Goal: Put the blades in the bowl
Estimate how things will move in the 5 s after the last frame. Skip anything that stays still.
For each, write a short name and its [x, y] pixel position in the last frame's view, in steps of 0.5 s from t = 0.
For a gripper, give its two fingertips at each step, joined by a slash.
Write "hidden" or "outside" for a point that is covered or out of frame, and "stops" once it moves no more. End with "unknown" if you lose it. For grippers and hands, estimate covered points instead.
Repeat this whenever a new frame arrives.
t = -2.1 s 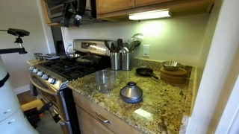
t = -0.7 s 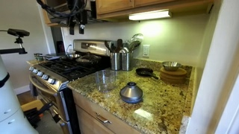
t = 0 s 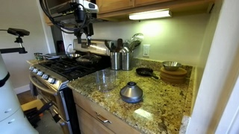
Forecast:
gripper: [89, 44]/[81, 43] [90, 45]/[82, 44] [95, 52]/[87, 51] [96, 57]/[89, 55] [96, 58]/[88, 56] [96, 64]/[89, 62] [96, 69]/[90, 66] [98, 70]/[92, 67] [98, 71]/[94, 69] [99, 73]/[95, 71] [98, 73]/[95, 71]

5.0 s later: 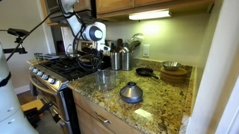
gray chopper blade assembly: [98, 78] [98, 78] [98, 78] [98, 77] [97, 74] [95, 64] [98, 59] [103, 62] [106, 69] [105, 74] [104, 77]
gripper: [98, 73]/[95, 71] [98, 74]/[95, 73] [98, 74]/[96, 73] [97, 73]/[96, 73] [97, 70]/[96, 70] [96, 61]/[95, 61] [97, 55]/[97, 55] [104, 59]/[103, 59] [106, 65]/[105, 64] [105, 69]/[105, 68] [104, 72]/[103, 71]

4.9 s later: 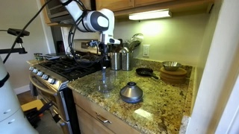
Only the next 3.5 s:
gray chopper blade assembly: [104, 77] [104, 78] [105, 79] [105, 80] [105, 81] [105, 82] [105, 81] [104, 77]
gripper: [104, 72]/[103, 71] [104, 73]/[103, 73] [105, 73]/[104, 73] [105, 75]/[104, 74] [105, 76]/[105, 76] [105, 76]/[105, 76] [106, 77]/[104, 76] [104, 75]/[101, 72]

